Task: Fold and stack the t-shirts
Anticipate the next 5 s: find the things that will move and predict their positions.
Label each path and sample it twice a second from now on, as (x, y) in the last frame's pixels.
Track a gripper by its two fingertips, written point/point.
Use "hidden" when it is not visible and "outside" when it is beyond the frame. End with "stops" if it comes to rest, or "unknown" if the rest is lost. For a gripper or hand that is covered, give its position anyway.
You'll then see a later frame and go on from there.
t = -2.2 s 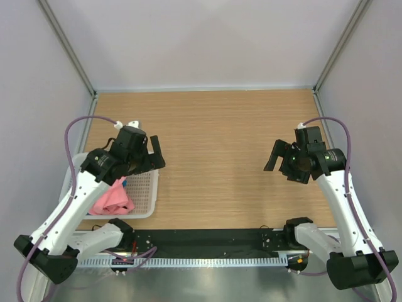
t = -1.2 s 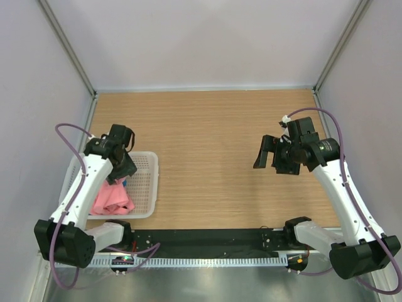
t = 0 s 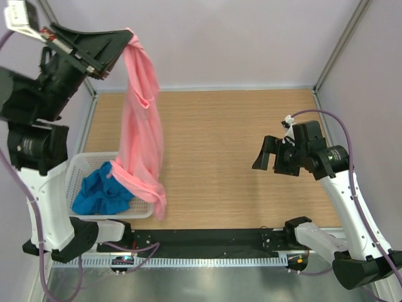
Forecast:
pink t-shirt: (141, 133) (205, 165) (212, 173) (212, 173) (217, 166) (219, 157) (220, 149) (235, 148) (240, 160) (240, 174) (240, 174)
robot's left gripper: (131, 30)/(131, 30) (222, 105)/(231, 96) (188, 166)/(202, 161) (185, 183)/(201, 179) (194, 180)/(194, 180) (175, 137)/(175, 137) (175, 131)/(175, 131) (182, 135)/(182, 135) (207, 163)/(212, 164) (183, 158)/(202, 158) (188, 178)/(206, 178)
robot's right gripper: (254, 166)/(274, 170) (253, 163)/(272, 167) (241, 164)/(259, 171) (229, 163)/(242, 170) (236, 165)/(236, 165) (274, 107)/(274, 107) (283, 111)/(283, 111) (288, 121)/(288, 121) (276, 121)/(277, 121) (249, 157)/(267, 158) (221, 196)/(239, 198)

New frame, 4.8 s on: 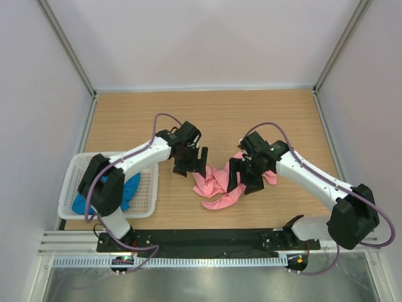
pink t-shirt: (240, 174) (240, 174) (236, 171) (226, 159) (239, 151) (234, 145) (229, 111) (229, 121) (231, 169) (231, 177) (231, 177)
robot's left gripper: (188, 175)/(205, 176) (195, 178)/(211, 177) (198, 176)/(198, 176) (181, 139)/(181, 139) (166, 120)/(166, 120) (164, 104)/(164, 104) (171, 52)/(171, 52) (161, 108)/(161, 108) (185, 191)/(185, 191) (178, 188)/(194, 193) (184, 165)/(197, 168)
robot's right gripper: (228, 191)/(244, 193) (226, 202)/(241, 205) (241, 199)/(241, 199) (269, 160)/(269, 160) (306, 128)/(306, 128) (308, 123)/(308, 123) (301, 79)/(301, 79) (286, 120)/(286, 120) (263, 199)/(263, 199) (254, 194)/(272, 198) (259, 171)/(273, 175)

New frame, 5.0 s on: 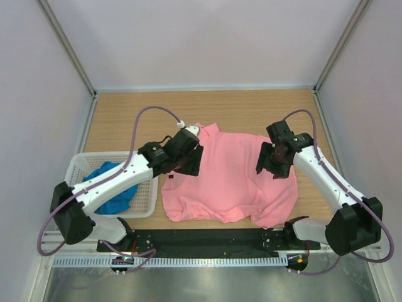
pink t-shirt: (231, 177) (231, 177) (231, 155) (232, 147) (232, 142) (232, 142) (232, 144) (228, 148) stops
robot's left gripper: (186, 168)/(198, 170) (187, 179)/(194, 180) (192, 144)/(200, 145) (179, 145)/(191, 145) (181, 154)/(193, 155) (183, 163)/(183, 163) (186, 189)/(187, 190) (183, 181)/(195, 183) (192, 176)/(202, 177) (192, 172)/(201, 175) (191, 170)/(199, 173)
robot's right gripper: (259, 172)/(273, 177) (255, 179)/(271, 183) (249, 147)/(264, 150) (262, 144)/(283, 149) (269, 188)/(284, 198) (271, 190)/(274, 193) (272, 170)/(276, 173) (268, 184)/(281, 194) (271, 188)/(274, 191) (255, 143)/(266, 150) (265, 155)/(271, 159)

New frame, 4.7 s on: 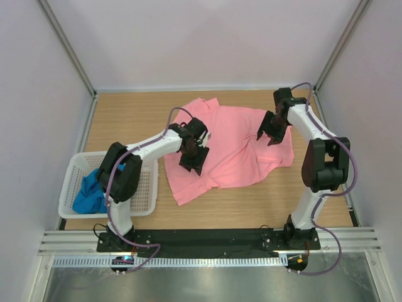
robot's left gripper: (192, 171)/(200, 174) (190, 170)/(198, 172) (190, 170)/(198, 172) (190, 170)/(198, 172) (190, 170)/(198, 172) (186, 177)/(196, 179) (176, 187)/(184, 187) (172, 194)/(178, 194) (173, 195)/(177, 195) (174, 195)/(177, 195) (176, 194)/(176, 194)
robot's right gripper: (259, 140)/(269, 145) (261, 158)/(266, 160) (258, 155)/(265, 158) (256, 156)/(264, 159) (257, 158)/(260, 159) (263, 159)/(263, 159) (267, 156)/(267, 156) (264, 161)/(264, 161) stops

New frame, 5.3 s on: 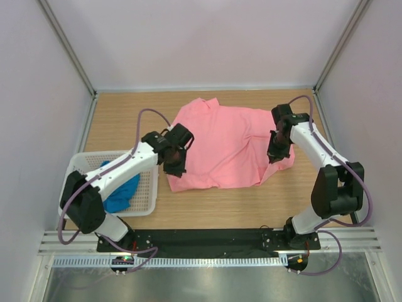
pink t-shirt: (227, 147) (229, 134) (231, 127) (224, 128) (237, 111) (241, 126) (236, 178) (246, 182) (244, 153) (229, 106) (232, 133)
robot's left gripper: (180, 176)/(180, 176) (166, 133)/(166, 133) (147, 104)/(147, 104) (123, 58)/(123, 58) (142, 23)/(142, 23) (31, 62)/(31, 62) (172, 59)/(172, 59) (213, 96)/(213, 96) (201, 75)/(201, 75) (148, 43)/(148, 43) (113, 54)/(113, 54)
robot's right gripper: (271, 162)/(271, 162) (296, 131)/(296, 131) (332, 101)/(332, 101) (360, 82)/(360, 82) (372, 61)/(372, 61) outside (364, 109)/(364, 109) (313, 117)/(313, 117) (317, 94)/(317, 94) (356, 87)/(356, 87) (381, 103)/(381, 103)

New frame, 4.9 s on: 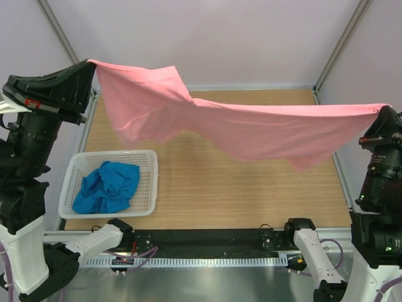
pink t-shirt: (229, 120) (239, 172) (247, 167) (246, 161) (231, 113) (229, 112) (220, 152) (247, 168) (255, 170) stops
robot's left gripper: (98, 57)/(98, 57) (189, 62)/(189, 62) (203, 106)/(203, 106) (194, 91)/(194, 91) (163, 29)/(163, 29) (77, 49)/(77, 49) (145, 28)/(145, 28) (201, 117)/(201, 117) (202, 106)/(202, 106) (202, 96)/(202, 96) (211, 114)/(211, 114)
robot's right gripper: (387, 103)/(387, 103) (331, 100)/(331, 100) (304, 119)/(304, 119) (309, 112)/(309, 112) (336, 81)/(336, 81) (386, 92)/(386, 92) (353, 85)/(353, 85) (307, 126)/(307, 126) (310, 114)/(310, 114) (320, 112)/(320, 112) (316, 118)/(316, 118)

